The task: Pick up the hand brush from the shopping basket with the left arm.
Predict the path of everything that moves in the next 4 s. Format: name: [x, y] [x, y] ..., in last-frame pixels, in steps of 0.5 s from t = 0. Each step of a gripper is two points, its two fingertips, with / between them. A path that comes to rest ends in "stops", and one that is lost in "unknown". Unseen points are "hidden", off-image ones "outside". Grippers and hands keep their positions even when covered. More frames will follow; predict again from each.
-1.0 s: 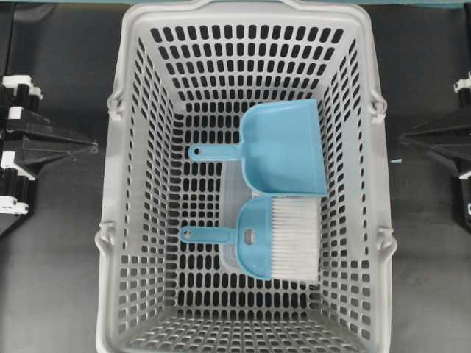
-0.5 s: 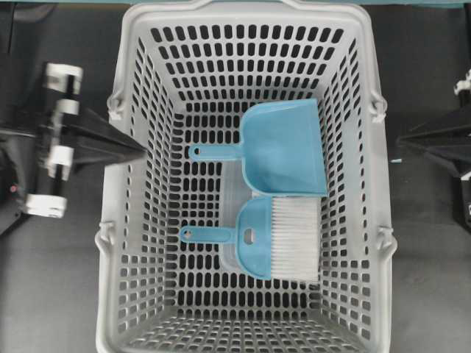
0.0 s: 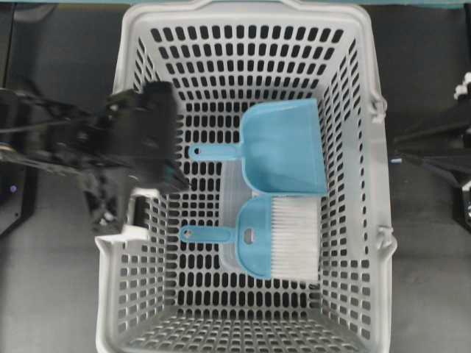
blue hand brush: [262, 238] [262, 238] [262, 238] [262, 238] [262, 238] [262, 238] [263, 238] [268, 221] [275, 200]
robot's left gripper: [189, 186]/[188, 192] [214, 186]/[207, 245] [222, 212]/[217, 265] [211, 213]/[207, 264] [210, 212]/[206, 261] [215, 226]/[214, 249] [214, 229]/[212, 247] [214, 226]/[212, 245] [218, 203]/[214, 226]
robot's right gripper: [411, 168]/[409, 139] [419, 182]/[414, 119] [428, 180]/[422, 116] [429, 182]/[423, 117] [429, 182]/[422, 118] [428, 183]/[422, 119] [426, 184]/[420, 121] stops

